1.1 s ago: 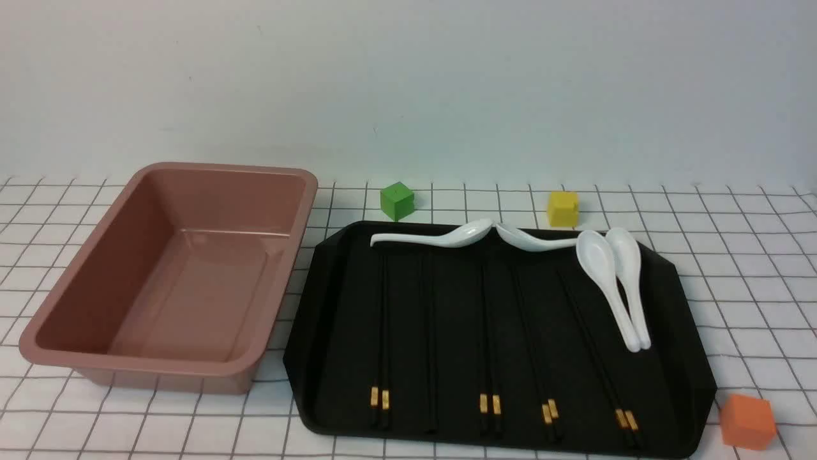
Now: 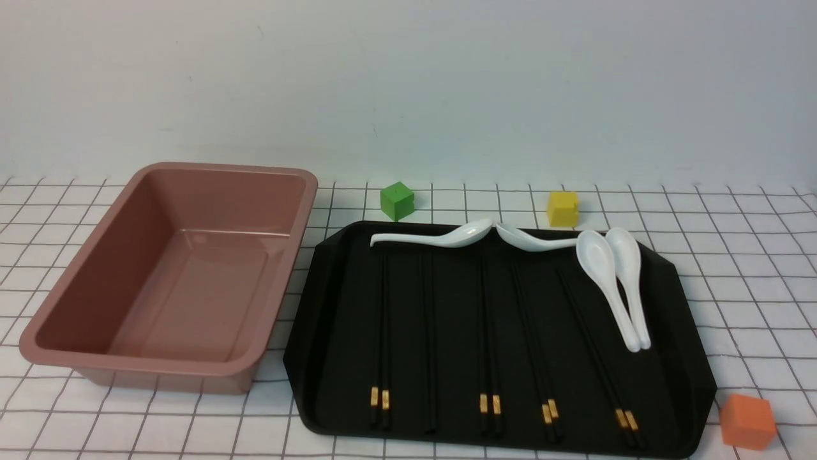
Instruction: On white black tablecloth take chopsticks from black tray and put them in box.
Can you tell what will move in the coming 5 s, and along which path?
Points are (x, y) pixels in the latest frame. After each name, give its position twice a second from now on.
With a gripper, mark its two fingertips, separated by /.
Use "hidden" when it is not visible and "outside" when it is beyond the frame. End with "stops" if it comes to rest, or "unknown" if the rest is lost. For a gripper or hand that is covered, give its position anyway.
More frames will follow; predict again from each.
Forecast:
black chopstick with gold band: (379, 340) (379, 340) (379, 340) (379, 340) (379, 340) (379, 340) (379, 340) (378, 330) (341, 255) (154, 213) (165, 286)
black chopstick with gold band: (386, 341) (386, 341) (386, 341) (386, 341) (386, 341) (386, 341) (386, 341) (384, 331) (347, 257) (161, 214) (181, 287)
robot's left gripper: outside outside outside outside (175, 417)/(175, 417) (311, 397)/(324, 394) (361, 362)/(400, 359) (367, 387)/(399, 385) (335, 282)/(351, 280) (147, 260)/(162, 258) (139, 325)/(170, 323)

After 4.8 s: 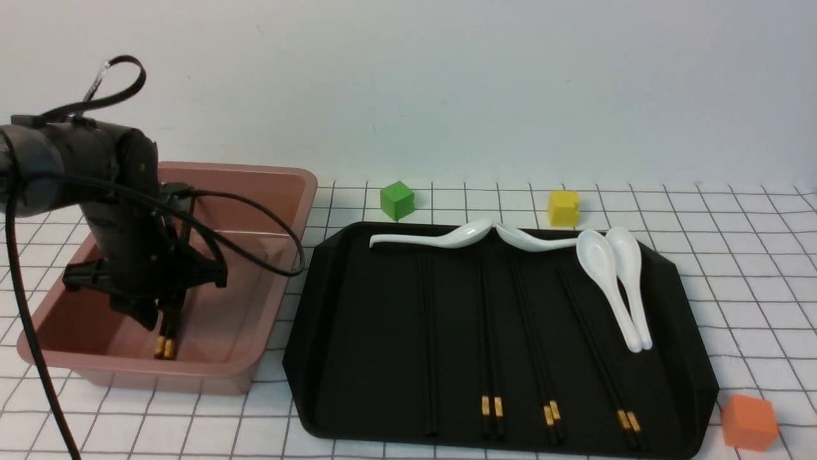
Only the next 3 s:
black chopstick with gold band: (172, 281) (151, 295) stops
black chopstick with gold band: (181, 281) (181, 299) stops
robot's left gripper: (155, 320)/(176, 319) (76, 233)/(77, 233) (20, 348)/(20, 348) outside outside outside outside

